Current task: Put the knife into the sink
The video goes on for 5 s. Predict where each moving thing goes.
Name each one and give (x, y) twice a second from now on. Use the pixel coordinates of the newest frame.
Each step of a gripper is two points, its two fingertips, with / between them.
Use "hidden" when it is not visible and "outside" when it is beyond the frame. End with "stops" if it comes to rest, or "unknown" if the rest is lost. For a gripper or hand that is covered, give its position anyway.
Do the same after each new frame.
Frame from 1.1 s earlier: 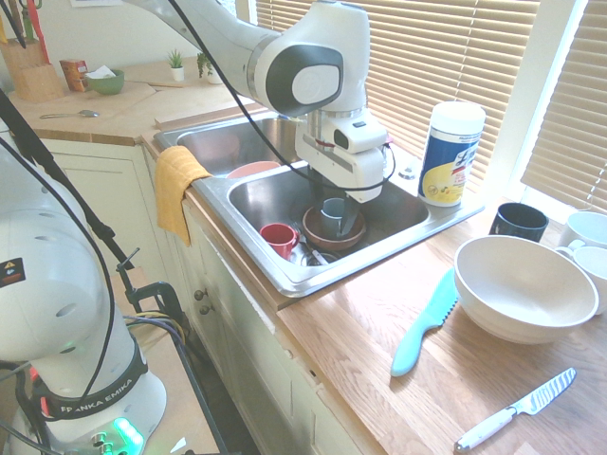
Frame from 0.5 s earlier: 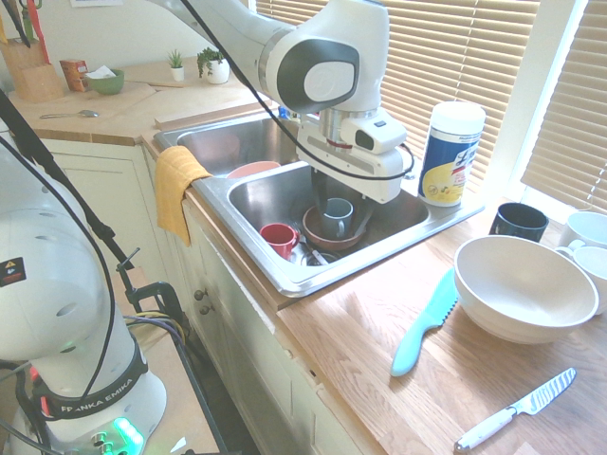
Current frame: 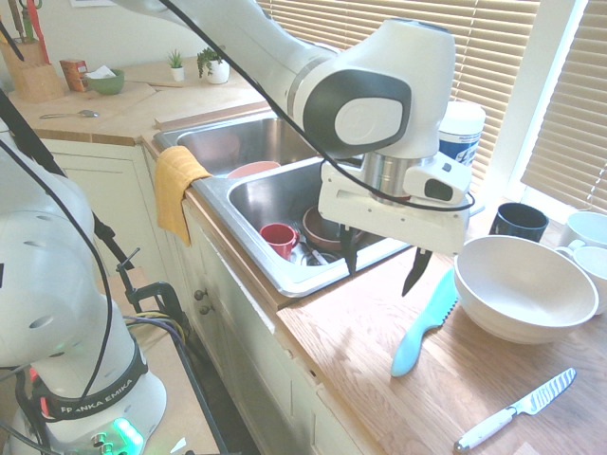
turquoise plastic knife: (426, 320) (426, 320) (426, 320) (426, 320) (423, 320) (415, 320) (411, 307) (409, 282) (398, 223) (362, 182) (337, 209)
gripper: (403, 286)/(354, 268) (433, 329)/(381, 309) (440, 334)/(390, 312) (435, 332)/(387, 309) (434, 331)/(391, 310) (424, 326)/(400, 315) (412, 320)/(403, 316) (408, 286)/(400, 283) (415, 218)/(407, 215) (358, 178)/(354, 176) (330, 214)/(326, 211)

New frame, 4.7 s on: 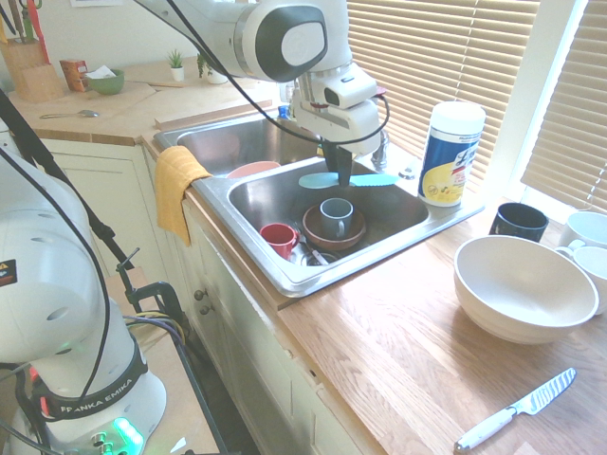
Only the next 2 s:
turquoise plastic knife: (347, 180) (332, 223) (329, 238) (327, 251) (325, 261)
gripper: (343, 183)/(339, 180) (326, 224)/(323, 222) (329, 244)/(325, 241) (325, 258)/(321, 256) (326, 260)/(321, 255)

